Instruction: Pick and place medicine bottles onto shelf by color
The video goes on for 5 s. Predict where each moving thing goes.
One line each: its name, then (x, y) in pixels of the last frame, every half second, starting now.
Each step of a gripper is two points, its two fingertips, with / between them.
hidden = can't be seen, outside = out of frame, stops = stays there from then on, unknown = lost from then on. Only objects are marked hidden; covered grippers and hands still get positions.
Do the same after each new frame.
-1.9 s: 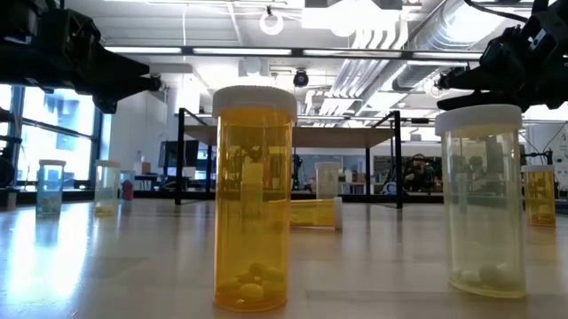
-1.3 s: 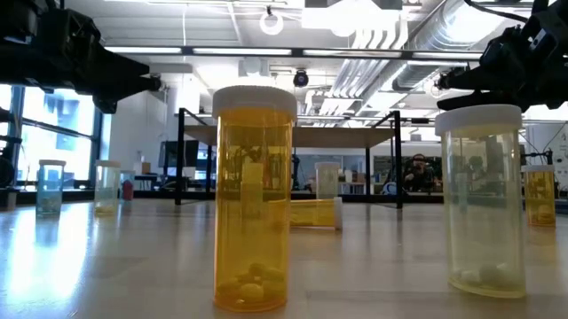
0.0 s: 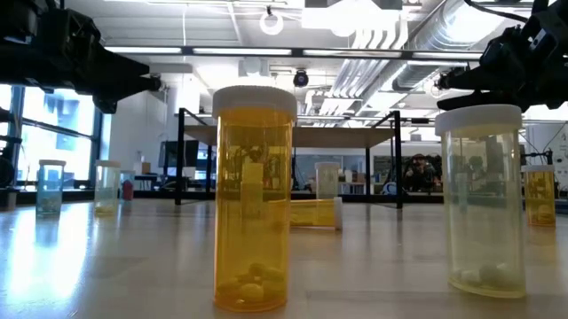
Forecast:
robot's left gripper: (155, 83)/(150, 71) (155, 83)/(150, 71) (155, 82)/(150, 70) (156, 85)/(152, 73) (156, 61)/(151, 42) (162, 38)/(158, 20) (172, 67)/(170, 55) (142, 100)/(129, 86) (128, 128)/(112, 118) (122, 152)/(106, 148) (121, 165)/(108, 165)

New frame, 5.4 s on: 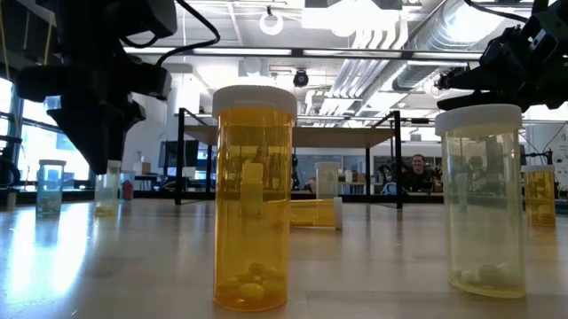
pale yellow pill bottle: (106, 189) (128, 169) (150, 150) (193, 108) (219, 80) (218, 82) hidden hidden hidden hidden hidden
robot's left gripper: (114, 173)/(101, 174) (112, 173)/(104, 174) (132, 156)/(125, 156) (206, 90)/(205, 86) (211, 66)/(216, 65) (216, 88)/(222, 87) (220, 112)/(226, 112) (220, 119)/(225, 119) (219, 123)/(225, 123) (221, 118)/(229, 117) (222, 82)/(230, 80)

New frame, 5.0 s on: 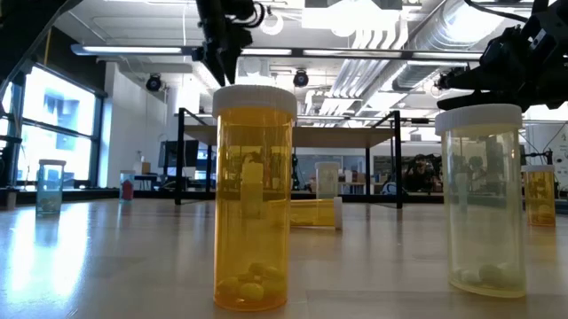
robot's left gripper: (222, 84)/(230, 82) (231, 64)/(237, 58) (237, 76)/(241, 69) (236, 104)/(237, 96) (240, 94)/(238, 81) stops
robot's right gripper: (445, 88)/(437, 107) (446, 86)/(439, 108) (446, 86)/(439, 108) (446, 86)/(439, 108) (446, 86)/(439, 107) (462, 77)/(456, 96) (477, 83)/(478, 105) (511, 109)/(509, 124) (533, 129)/(524, 139) (546, 150)/(526, 154) (548, 172)/(527, 172)

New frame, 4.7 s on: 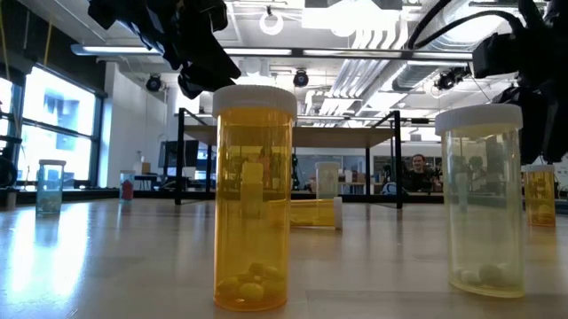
amber pill bottle: (540, 196) (540, 196) (537, 195) (467, 155) (406, 116) (380, 78) (362, 63) (359, 81) (355, 99) (352, 116) (356, 120)
robot's left gripper: (240, 93)/(239, 77) (240, 93)/(239, 77) (240, 93)/(239, 77) (240, 93)/(239, 78) (231, 103)/(229, 90) (231, 105)/(229, 95) stops
robot's right gripper: (548, 161)/(527, 163) (549, 180)/(529, 178) (539, 180)/(528, 179) (496, 170)/(488, 171) (393, 90)/(392, 94) (355, 56)/(358, 59) (375, 55)/(380, 56) (372, 55)/(377, 56) (358, 89)/(363, 89) (350, 116)/(354, 116) (354, 119)/(358, 120)

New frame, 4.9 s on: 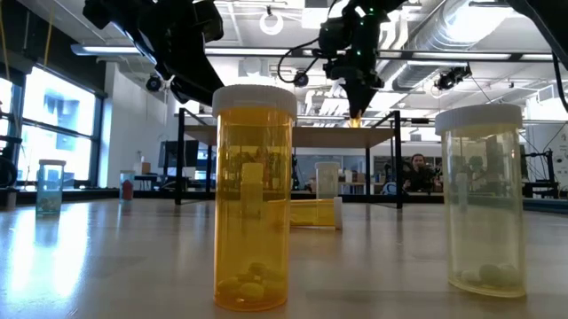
pale yellow pill bottle: (252, 191) (252, 191) (252, 191) (252, 191) (252, 191) (252, 191) (252, 191) (252, 191) (252, 191) (252, 191) (256, 173)
robot's left gripper: (228, 108)/(226, 97) (228, 108)/(226, 97) (228, 108)/(226, 98) (228, 108)/(226, 97) (228, 108)/(226, 97) (228, 108)/(227, 98) (229, 113)/(230, 102) (242, 140)/(241, 135) (250, 172)/(251, 172) (256, 178)/(258, 179) (259, 175)/(261, 175)
robot's right gripper: (354, 119)/(358, 119) (353, 119)/(358, 120) (354, 118)/(360, 118) (358, 97)/(363, 98) (375, 71)/(379, 73) (393, 66)/(397, 71) (388, 87)/(392, 94) (386, 75)/(390, 80) stops

